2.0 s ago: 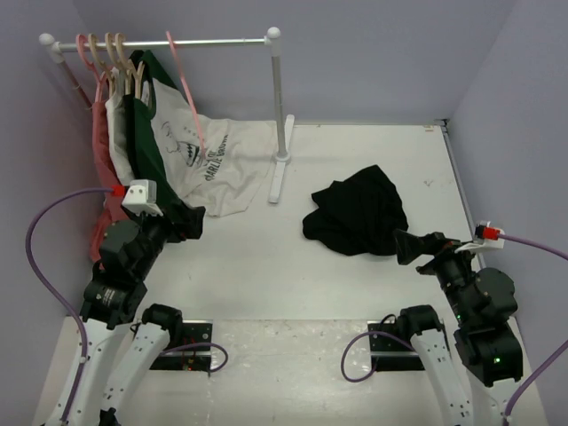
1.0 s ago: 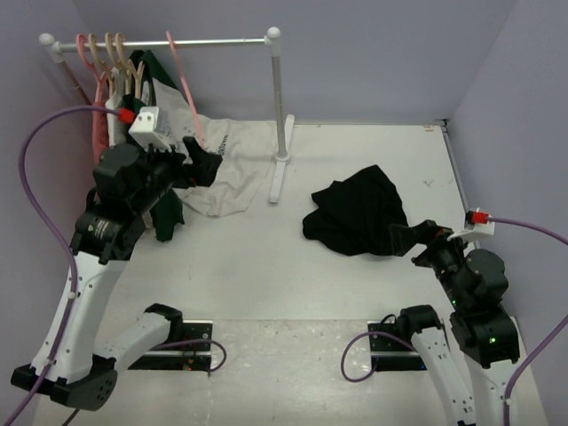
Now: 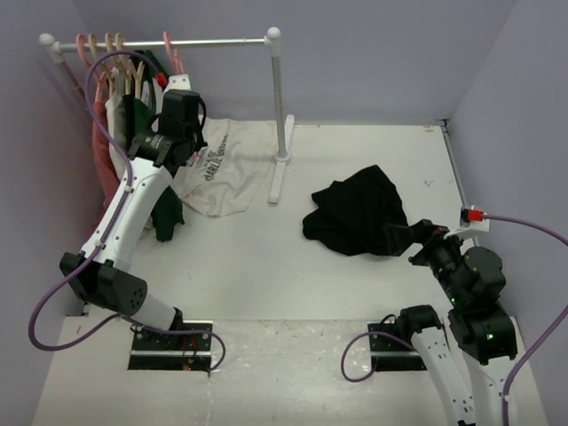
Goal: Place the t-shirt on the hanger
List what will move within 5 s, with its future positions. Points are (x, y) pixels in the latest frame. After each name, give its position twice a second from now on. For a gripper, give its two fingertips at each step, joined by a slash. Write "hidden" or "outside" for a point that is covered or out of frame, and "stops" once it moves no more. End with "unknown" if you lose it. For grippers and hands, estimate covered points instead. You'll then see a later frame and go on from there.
pink plastic hanger: (185, 104) (182, 113) (188, 121) (194, 99) (188, 98) (181, 94) (180, 108) (208, 166) (228, 187) (231, 189) (225, 184)
black t-shirt: (358, 214) (358, 214) (358, 214) (358, 214) (358, 214) (358, 214) (358, 214) (358, 214) (357, 214) (352, 219) (335, 240)
robot's left gripper: (190, 139)/(191, 138) (185, 136)/(186, 136) (178, 148)/(179, 148) (197, 140)/(198, 140) (185, 127)/(192, 126) (188, 121)/(188, 121) (178, 125)/(179, 125) (199, 198)/(200, 198) (220, 222)/(221, 222) (217, 217)/(218, 217) (211, 213)/(212, 213)
robot's right gripper: (387, 224)/(416, 229) (386, 222)/(414, 227) (375, 211)/(402, 217) (376, 210)/(403, 216) (377, 210)/(404, 215) (377, 209)/(404, 214) (377, 209)/(403, 214) (367, 200)/(392, 208) (371, 215)/(372, 215) (361, 197)/(361, 197) (311, 267)/(323, 263)

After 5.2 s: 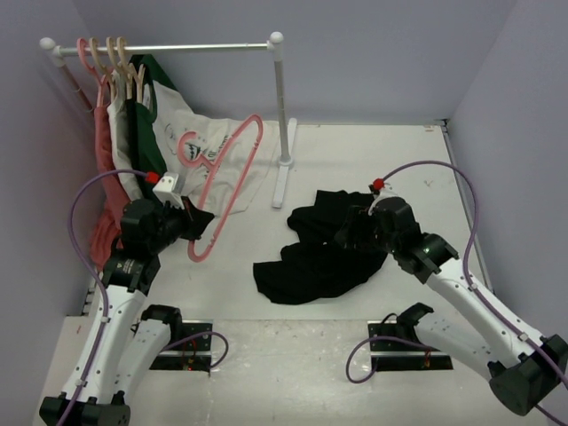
pink plastic hanger: (222, 182) (223, 183) (225, 185) (226, 185) (247, 194) (276, 217) (287, 231) (288, 232) (289, 234) (296, 239) (299, 240)
black t-shirt: (327, 249) (327, 249) (328, 248) (327, 246) (327, 246) (333, 244) (340, 242) (341, 241) stops
robot's left gripper: (212, 214)/(212, 214) (213, 215)/(213, 215) (213, 215)/(214, 215) (213, 215)/(214, 215) (223, 220)/(223, 220) (252, 249)/(252, 249) (260, 263)/(261, 264) (258, 258)/(258, 258) (261, 264)/(261, 264) (267, 272)/(267, 272) (269, 273)/(269, 274)
robot's right gripper: (336, 237)/(355, 237) (345, 249)/(347, 249) (328, 220)/(328, 220) (344, 276)/(344, 276) (361, 231)/(361, 231) (368, 206)/(368, 206) (369, 189)/(369, 189) (379, 195)/(379, 195) (373, 188)/(373, 188) (376, 187)/(376, 187) (366, 183)/(366, 183)

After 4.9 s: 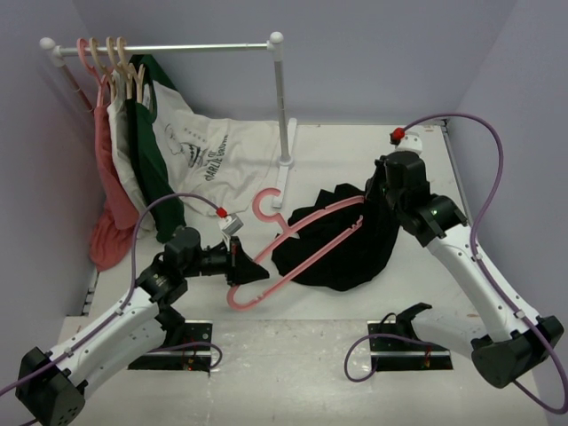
pink plastic hanger: (298, 241) (302, 236) (297, 227) (293, 221) (295, 224) (296, 227) (295, 227) (297, 223) (294, 221) (301, 210) (312, 212)
black t-shirt: (344, 240) (348, 236) (353, 226) (355, 211) (355, 210) (355, 213) (355, 213) (355, 213) (355, 213) (356, 209) (360, 210)
robot's left gripper: (268, 274)/(268, 274) (274, 268)/(274, 268) (274, 255)/(274, 255) (275, 251)/(275, 251) (276, 236)/(277, 236) (275, 257)/(276, 257) (273, 257)/(273, 257) (276, 251)/(276, 251) (276, 251)/(276, 251) (279, 243)/(280, 243) (299, 229)/(299, 229)
robot's right gripper: (370, 182)/(370, 182) (349, 191)/(349, 191) (340, 181)/(340, 181) (318, 182)/(318, 182) (320, 176)/(320, 176) (335, 187)/(349, 186) (351, 199)/(365, 198) (347, 204)/(359, 202) (354, 185)/(355, 185) (354, 190)/(354, 189) (356, 184)/(356, 184)

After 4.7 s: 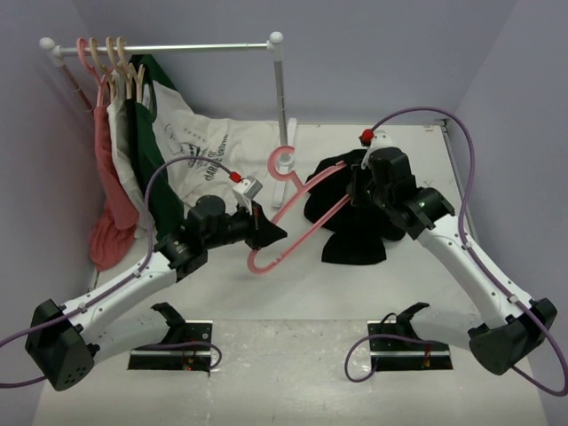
pink plastic hanger: (304, 204) (316, 216) (314, 210) (311, 195) (309, 194) (283, 201) (288, 209) (295, 223) (299, 232) stops
black t-shirt: (357, 208) (362, 212) (362, 209) (361, 195) (360, 180) (347, 184) (337, 201) (332, 218) (331, 225) stops
robot's left gripper: (285, 232)/(286, 232) (300, 234)/(300, 234) (290, 239)/(291, 240) (292, 221)/(292, 221) (294, 233)/(294, 234) (266, 233)/(266, 233) (250, 198)/(250, 199) (268, 259)/(268, 259) (275, 260)/(276, 260) stops
robot's right gripper: (349, 189)/(349, 189) (357, 185)/(357, 185) (359, 197)/(359, 197) (316, 200)/(316, 200) (308, 212)/(308, 212) (319, 224)/(319, 224) (308, 205)/(309, 205) (322, 254)/(322, 254) (329, 229)/(346, 227) (312, 214)/(324, 211) (310, 212)/(314, 211)

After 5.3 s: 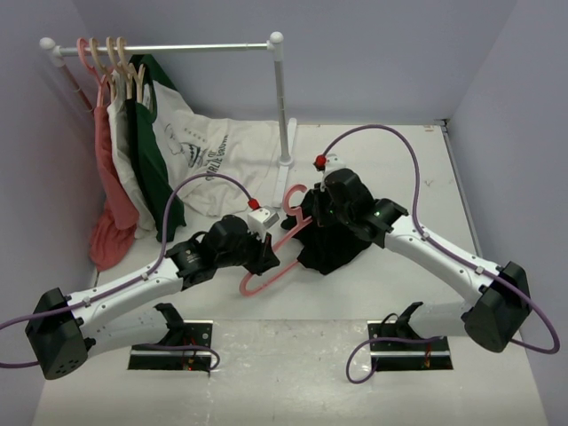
pink plastic hanger: (300, 233) (302, 232) (305, 235) (307, 239) (309, 238) (310, 232) (315, 222) (322, 217) (329, 200) (293, 188) (279, 184)
black t-shirt: (330, 226) (340, 220) (345, 220) (346, 222) (346, 222) (348, 220) (352, 217) (359, 216) (373, 212) (350, 204) (324, 202)
robot's left gripper: (278, 261)/(279, 261) (281, 260)/(281, 260) (286, 261)/(286, 262) (288, 264)/(288, 264) (290, 263)/(290, 263) (289, 258)/(289, 258) (294, 250)/(294, 250) (304, 252)/(305, 252) (316, 228)/(316, 229) (275, 218)/(275, 218) (260, 218)/(261, 218)
robot's right gripper: (315, 211)/(315, 211) (395, 193)/(395, 193) (394, 216)/(409, 226) (368, 209)/(376, 210) (369, 210)/(378, 212) (373, 207)/(373, 207) (367, 188)/(367, 188) (357, 191)/(357, 191) (337, 189)/(337, 189) (340, 180)/(340, 180) (295, 217)/(295, 217)

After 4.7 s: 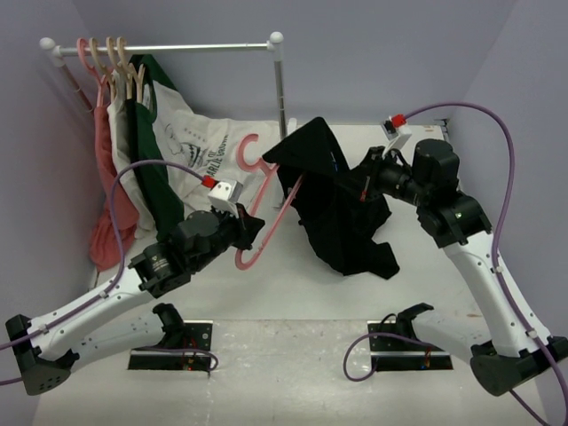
pink plastic hanger: (278, 186) (279, 183) (286, 172) (293, 162) (305, 168) (328, 199) (341, 233) (348, 253) (351, 251) (353, 232) (352, 217)
black t-shirt: (335, 201) (319, 203) (312, 196) (312, 187) (320, 187) (335, 211) (350, 239) (360, 254) (362, 255) (364, 252) (365, 248)
robot's left gripper: (262, 219)/(262, 219) (263, 217)/(263, 217) (275, 208)/(276, 208) (277, 200)/(278, 200) (294, 206)/(294, 206) (292, 228)/(292, 228) (308, 254)/(308, 255) (309, 264)/(309, 265) (310, 244)/(310, 258) (238, 175)/(267, 192) (281, 223)/(295, 226)
robot's right gripper: (336, 179)/(336, 179) (286, 232)/(286, 232) (279, 239)/(279, 239) (284, 239)/(285, 238) (309, 232)/(324, 222) (341, 222)/(365, 195) (347, 238)/(360, 209) (340, 250)/(341, 244) (335, 245)/(335, 243) (344, 217)/(345, 215) (345, 200)/(346, 199)

